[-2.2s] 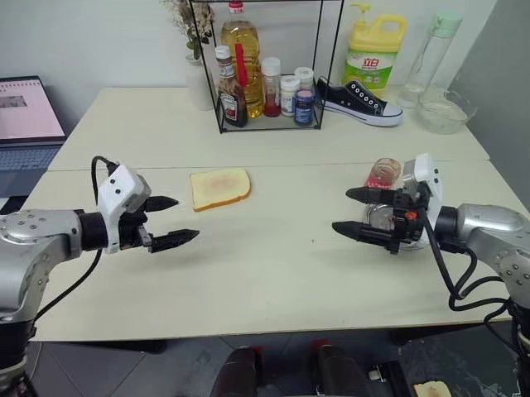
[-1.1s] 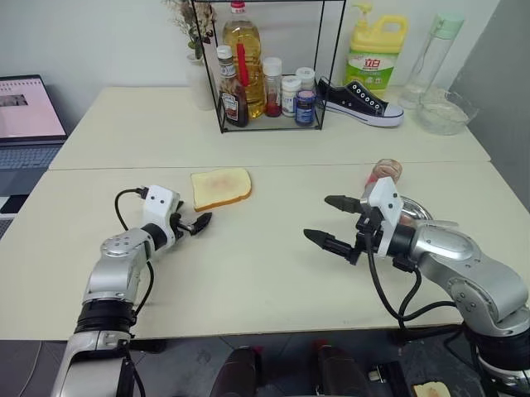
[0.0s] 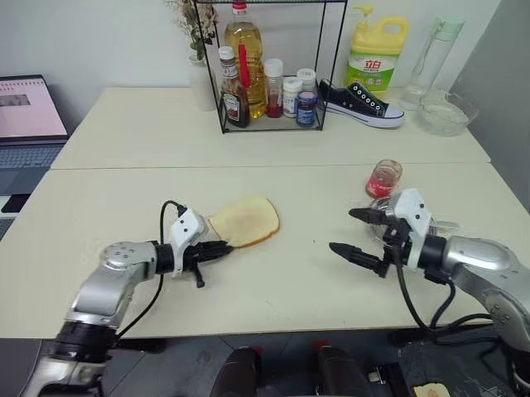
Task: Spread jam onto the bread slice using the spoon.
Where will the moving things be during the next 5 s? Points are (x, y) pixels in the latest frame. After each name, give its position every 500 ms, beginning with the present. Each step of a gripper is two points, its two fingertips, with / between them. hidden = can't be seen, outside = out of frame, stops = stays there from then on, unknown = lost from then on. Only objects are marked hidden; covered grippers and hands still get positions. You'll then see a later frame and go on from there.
bread slice: (245, 222) (254, 232) (263, 236) (270, 240) stops
metal spoon: (422, 223) (422, 223) (422, 223) (422, 223) (422, 223) (422, 223) (421, 222) (420, 221) (424, 192) (422, 152) (401, 157)
left gripper: (229, 243)/(234, 247) (230, 245)/(235, 256) (230, 244)/(236, 264) (243, 228)/(250, 259) (315, 193)/(328, 234) (337, 189)/(354, 228) (330, 188)/(348, 226) (328, 188)/(346, 226) (319, 181)/(335, 220) (308, 168)/(321, 206) (310, 162)/(322, 202)
right gripper: (348, 212)/(329, 245) (351, 217)/(332, 249) (352, 219)/(334, 252) (372, 221)/(350, 248) (429, 221)/(419, 233) (446, 215)/(447, 224) (448, 209)/(448, 219) (448, 209)/(447, 219) (453, 173)/(453, 184) (446, 121)/(448, 132) (406, 127)/(411, 138)

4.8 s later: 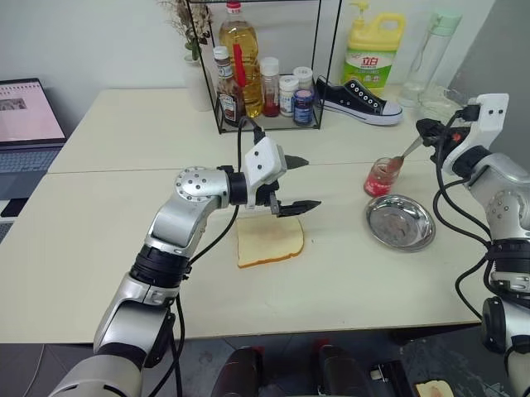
metal spoon: (406, 154) (393, 161) (391, 164) (407, 151) (419, 139) (406, 137) (301, 177) (256, 219) (263, 226) (271, 220) (264, 219)
left gripper: (310, 162)/(322, 202) (309, 163)/(320, 203) (303, 168)/(315, 207) (304, 166)/(315, 205) (303, 163)/(313, 203) (295, 165)/(304, 205) (234, 205)/(244, 245) (205, 257)/(224, 295) (206, 248)/(226, 284) (204, 240)/(223, 276) (202, 241)/(221, 276)
right gripper: (417, 122)/(422, 134) (393, 135)/(397, 144) (393, 142)/(397, 150) (424, 124)/(427, 133) (445, 112)/(447, 122) (433, 105)/(436, 116) (301, 139)/(305, 147) (241, 194)/(238, 201) (252, 205)/(249, 211) (266, 197)/(265, 203) (269, 187)/(271, 193)

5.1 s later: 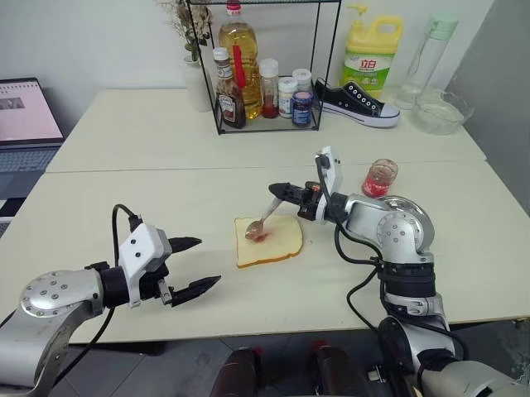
metal spoon: (263, 218) (266, 227) (283, 226) (292, 223) (268, 220) (283, 221) (286, 220) (277, 231) (295, 226) (340, 213) (395, 210)
left gripper: (202, 241)/(221, 276) (201, 241)/(220, 277) (203, 233)/(222, 269) (203, 233)/(222, 268) (202, 231)/(220, 266) (204, 232)/(221, 267) (207, 232)/(224, 267) (204, 236)/(221, 271) (200, 234)/(214, 271) (219, 219)/(229, 259) (269, 198)/(277, 240)
right gripper: (269, 186)/(272, 192) (273, 197)/(277, 203) (295, 200)/(298, 206) (303, 195)/(307, 201) (278, 192)/(282, 198) (295, 194)/(299, 200) (299, 192)/(302, 198) (286, 202)/(289, 208) (306, 196)/(310, 201) (354, 183)/(358, 190) (414, 183)/(418, 192)

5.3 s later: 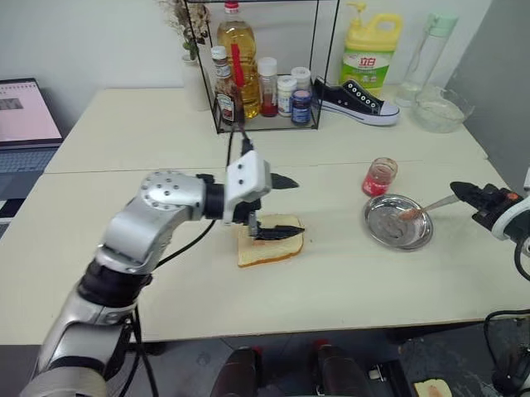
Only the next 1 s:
metal spoon: (427, 208) (423, 218) (414, 217)
left gripper: (299, 185)/(306, 229) (316, 198)/(318, 240) (285, 194)/(288, 233)
right gripper: (450, 184)/(455, 194) (448, 194)/(457, 209) (485, 188)/(459, 198)

